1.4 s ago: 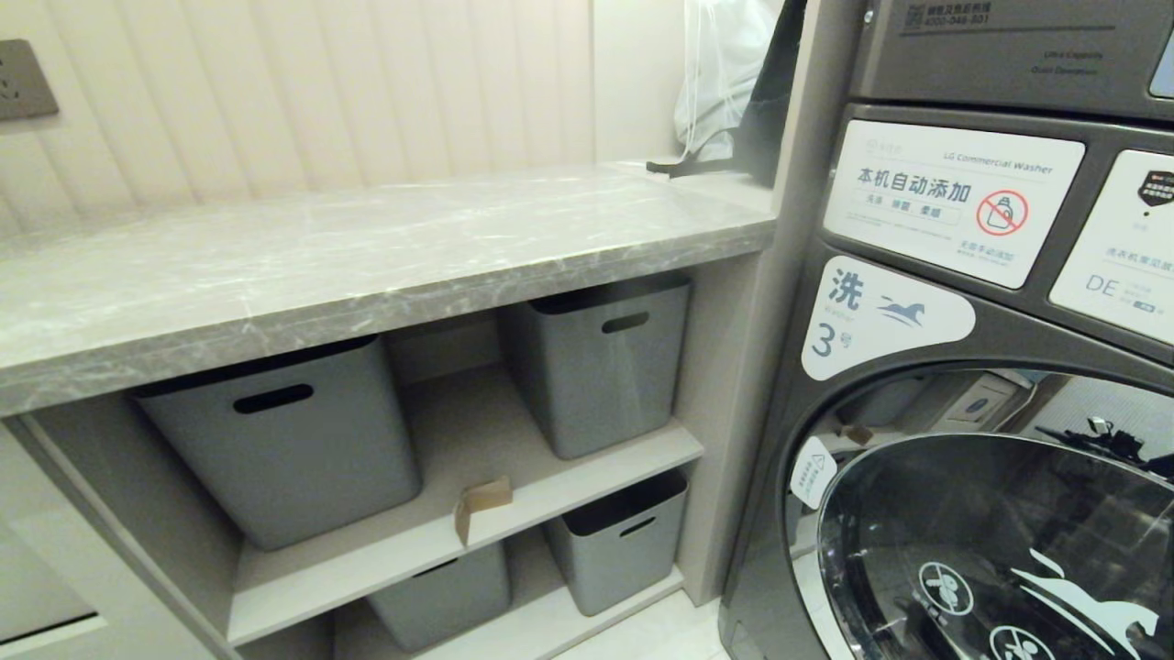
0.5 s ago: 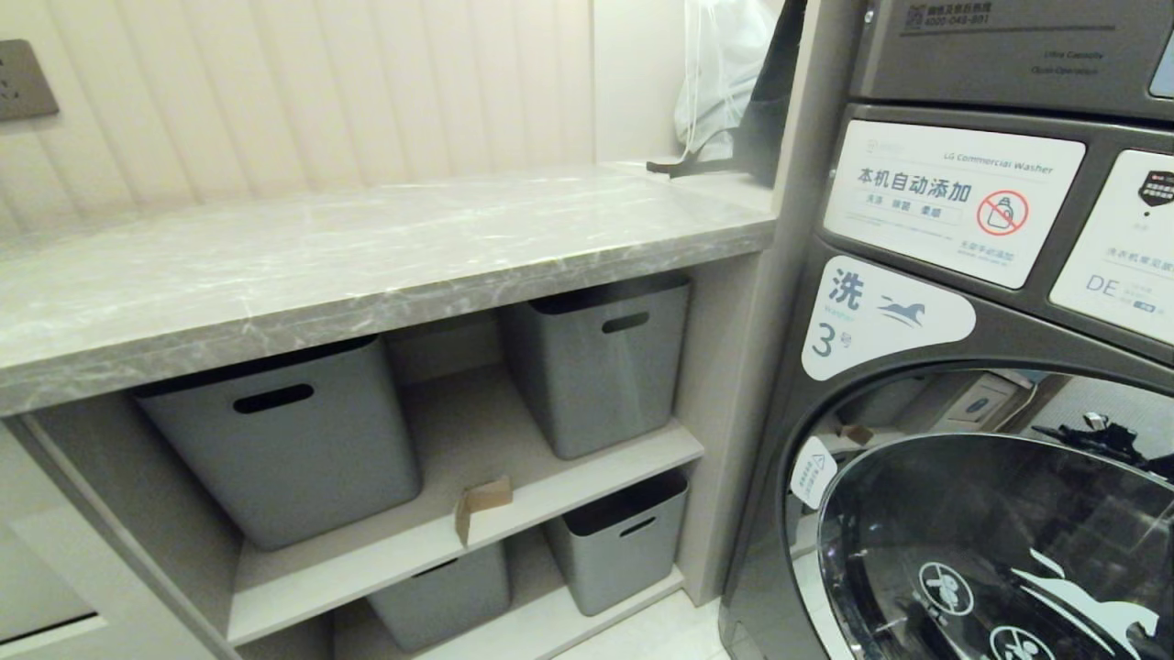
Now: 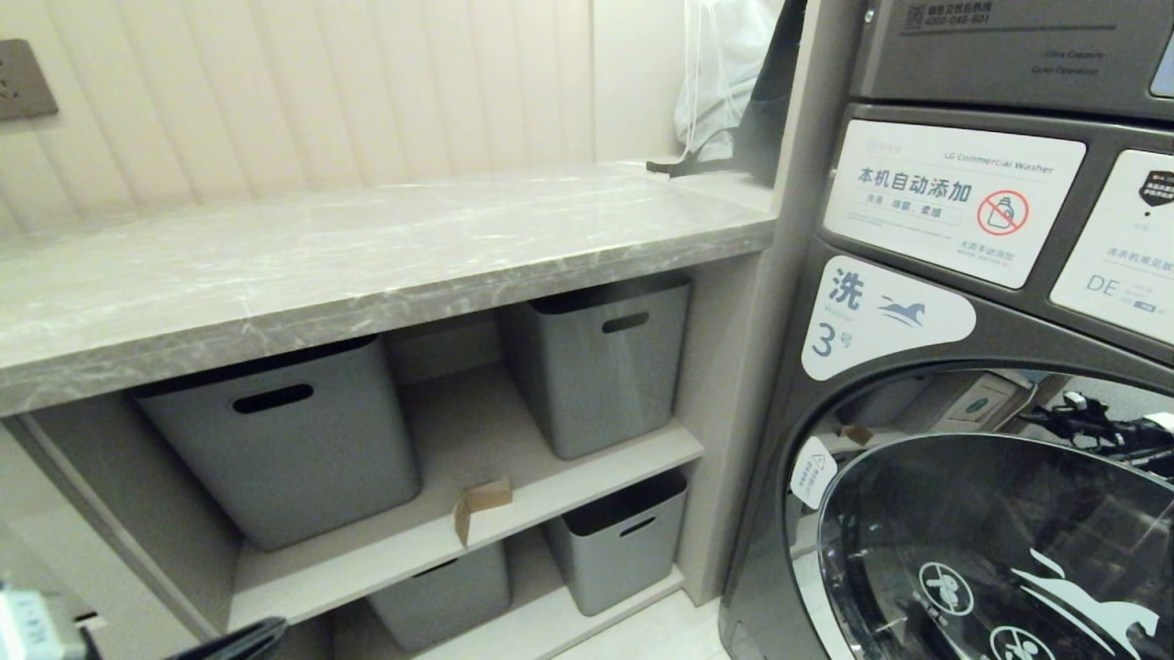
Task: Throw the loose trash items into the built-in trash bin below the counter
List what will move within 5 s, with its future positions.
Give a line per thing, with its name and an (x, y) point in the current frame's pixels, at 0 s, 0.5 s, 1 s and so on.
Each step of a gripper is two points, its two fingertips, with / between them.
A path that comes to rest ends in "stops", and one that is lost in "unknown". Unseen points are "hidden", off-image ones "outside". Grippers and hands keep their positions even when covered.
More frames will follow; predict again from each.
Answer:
robot's left gripper: (295, 621)/(297, 624) (391, 529)/(393, 531) (400, 519)/(402, 520) (410, 538)/(432, 552) (402, 539)/(456, 566) (404, 543)/(474, 565) (405, 562)/(482, 574) (418, 549)/(493, 559) (416, 537)/(488, 542) (425, 530)/(483, 534) (454, 528)/(457, 528)

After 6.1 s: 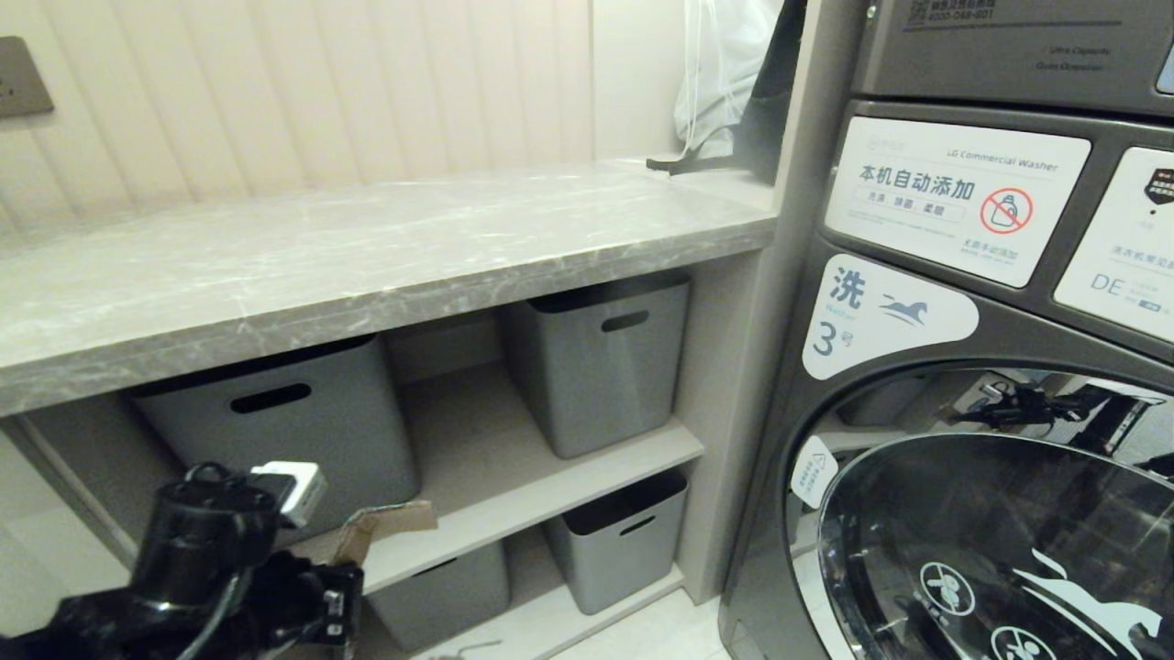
torn cardboard piece: (378, 530) (236, 578) (170, 605) (160, 653) (172, 655) (185, 658) hidden (187, 658) hidden (174, 658) (174, 658)
trash bin flap with blue sticker: (18, 587) (18, 587) (18, 587) (18, 587) (18, 587) (18, 587) (55, 526) (162, 450) (194, 436) (207, 431) (207, 431)
robot's left gripper: (343, 568)/(347, 568) (213, 611)/(218, 612) (147, 633)/(152, 634) outside outside stops

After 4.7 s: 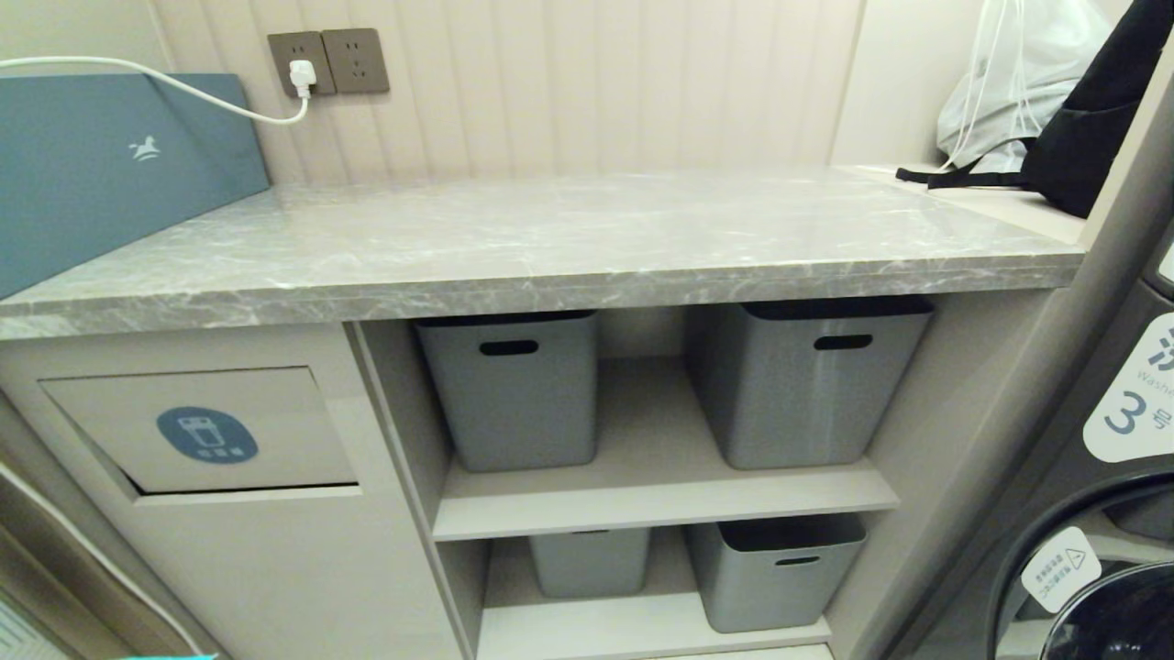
torn cardboard piece: (174, 658) (174, 658) (174, 658) (174, 658) (176, 658) (180, 658) (125, 651) (108, 605) (103, 512) (139, 514) (153, 511)
trash bin flap with blue sticker: (207, 431) (207, 431) (204, 430) (192, 427) (159, 418) (127, 409) stops
robot's left gripper: outside outside outside outside outside outside outside outside (109, 562)/(113, 558) (140, 565)/(143, 561) (150, 554)/(153, 550)

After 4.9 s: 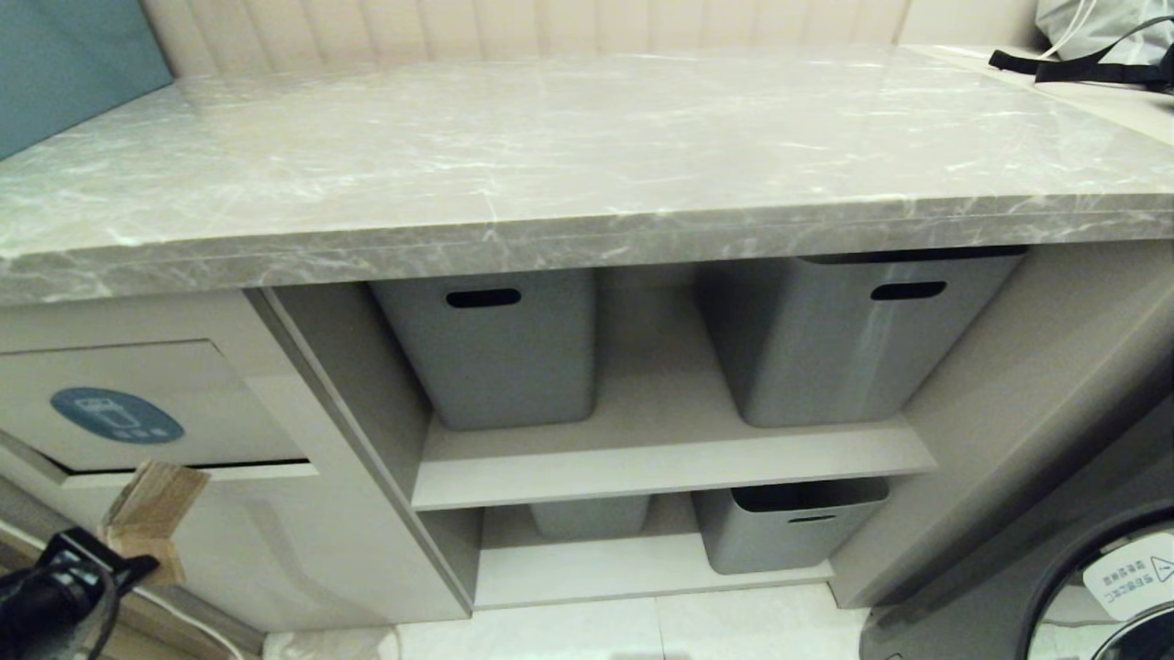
torn cardboard piece: (152, 519) (156, 462) (170, 442) (184, 436) (186, 423) (181, 416) (172, 410) (170, 411) (169, 414) (170, 414) (209, 413)
trash bin flap with blue sticker: (125, 409) (127, 405) (130, 401) (139, 388) (145, 378) stops
robot's left gripper: (152, 569)/(155, 565) (168, 496)/(170, 492) (182, 462)/(182, 458) (192, 424)/(191, 421) (207, 408)/(206, 404) (212, 417)/(207, 396) (209, 438)/(194, 379) (203, 457)/(187, 382) (197, 476)/(188, 398) (185, 473)/(183, 395) (205, 472)/(205, 390)

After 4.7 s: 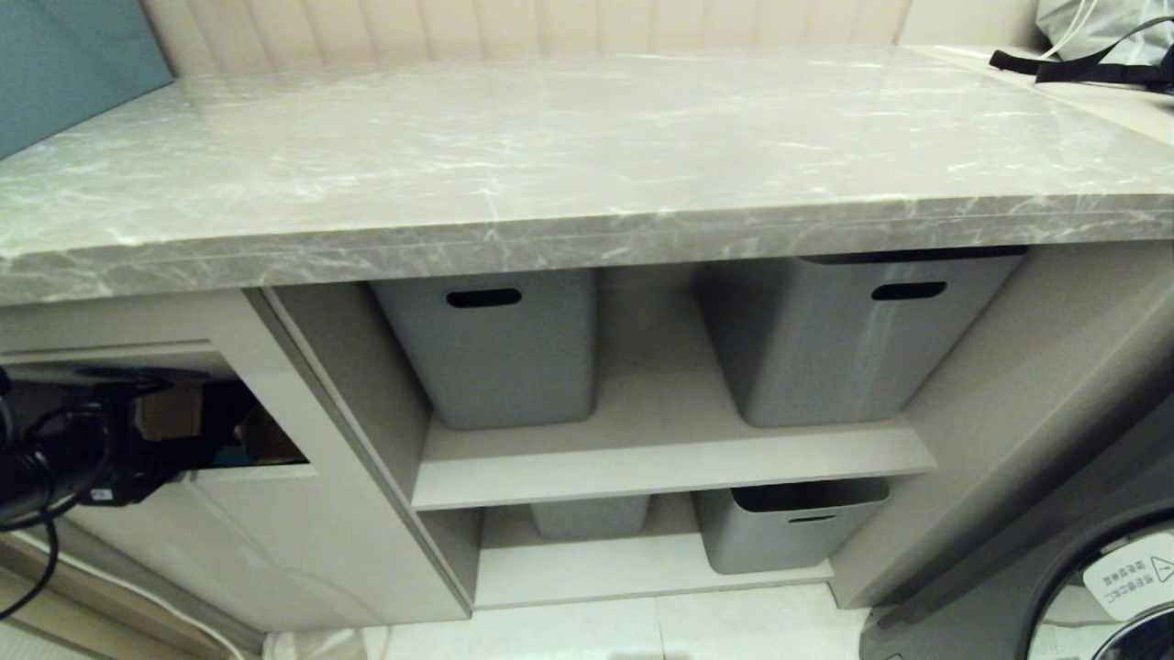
torn cardboard piece: (171, 414) (225, 414) (242, 433) (224, 431) (212, 430) (224, 433) hidden hidden hidden hidden hidden
trash bin flap with blue sticker: (147, 374) (146, 375) (136, 391) (138, 386) (140, 380) (143, 378) (139, 388) (135, 394) stops
robot's left gripper: (192, 471)/(190, 393) (203, 475)/(208, 392) (180, 488)/(220, 415) (136, 460)/(186, 393) (110, 447)/(182, 397) (94, 390)/(179, 360) (117, 436)/(209, 416) (94, 466)/(197, 446) (47, 492)/(177, 488) (45, 486)/(182, 495) (55, 488)/(183, 495)

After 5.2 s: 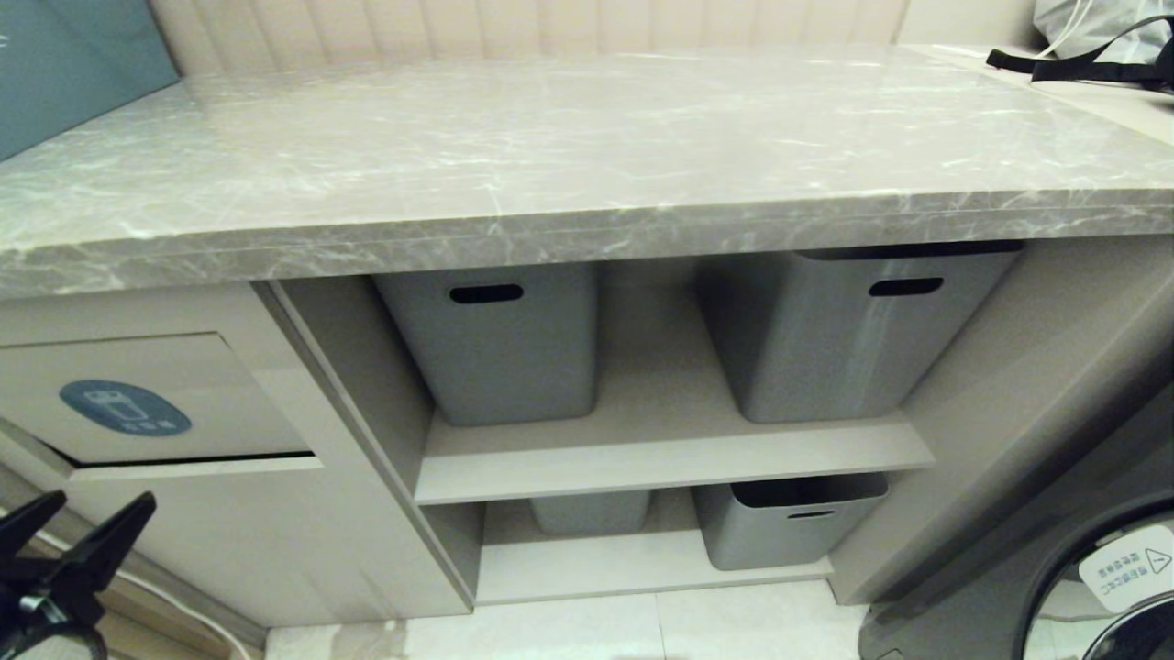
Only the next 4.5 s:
robot's left gripper: (77, 489)/(167, 493) (118, 487)/(122, 488) (142, 508)/(146, 509) outside outside outside outside stops

